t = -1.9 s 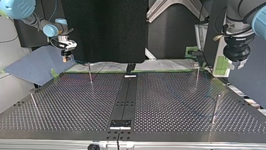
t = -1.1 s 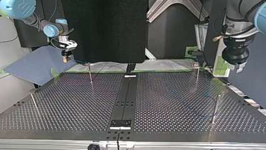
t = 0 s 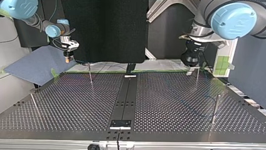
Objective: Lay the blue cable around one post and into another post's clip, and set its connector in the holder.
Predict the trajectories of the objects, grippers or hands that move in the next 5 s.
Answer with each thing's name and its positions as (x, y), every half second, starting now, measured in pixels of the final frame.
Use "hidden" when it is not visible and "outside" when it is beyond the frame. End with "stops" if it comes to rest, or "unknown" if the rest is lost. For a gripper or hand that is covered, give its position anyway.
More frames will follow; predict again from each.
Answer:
blue cable: (162, 77) (162, 77) (162, 77) (160, 77) (160, 77) (166, 76) (170, 75) (171, 75) stops
robot's left gripper: (186, 70) (167, 58) (158, 43) (148, 37) (142, 39) (140, 43) (139, 47) (138, 53) (134, 58) (129, 60) (126, 60)
robot's right gripper: (70, 60) (70, 60) (66, 60) (64, 62) (64, 61) (67, 57) (69, 59) (70, 61) (72, 61) stops

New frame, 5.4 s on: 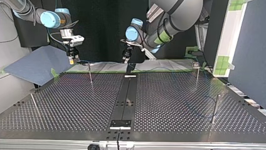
robot's left gripper: (125, 61) (125, 61) (126, 59) (127, 62) (127, 64) (125, 66) stops

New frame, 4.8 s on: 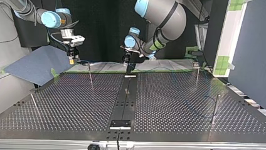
blue cable: (173, 75) (173, 75) (172, 75) (170, 75) (167, 74) (164, 74) (164, 74) (163, 74) (161, 75) stops
robot's left gripper: (124, 65) (124, 65) (123, 64) (116, 63) (112, 59) (110, 59) (111, 61) (111, 62) (111, 63) (112, 64) (109, 63)
robot's right gripper: (75, 61) (75, 61) (73, 61) (67, 58) (62, 54) (62, 55) (60, 58) (58, 57) stops

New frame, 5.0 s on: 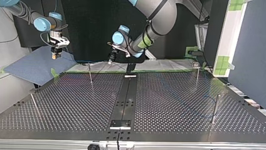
robot's left gripper: (109, 63) (108, 62) (108, 64) (110, 65) (108, 66) (109, 66) (108, 66) (109, 67) (107, 69) stops
robot's right gripper: (57, 56) (56, 57) (56, 56) (59, 56) (59, 57) (59, 58) (59, 58) (58, 59) (58, 60) (57, 62) (57, 65)

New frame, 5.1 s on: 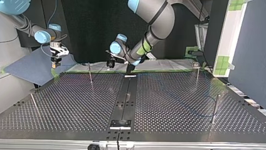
blue cable: (155, 77) (154, 77) (154, 78) (155, 78) (157, 78) (158, 78) (164, 78) (166, 77) stops
robot's left gripper: (108, 70) (106, 71) (106, 72) (107, 71) (108, 72) (110, 72) (110, 72) (108, 71) (103, 64) (100, 60) (97, 60)
robot's right gripper: (57, 65) (57, 68) (56, 70) (57, 72) (59, 72) (60, 72) (61, 72) (62, 72) (63, 72) stops

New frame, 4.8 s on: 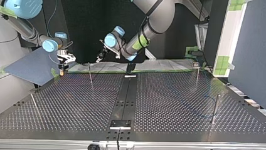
robot's left gripper: (98, 60) (97, 60) (97, 60) (100, 60) (103, 62) (100, 62) (100, 63) (103, 63) (112, 69) (127, 72) (133, 62)

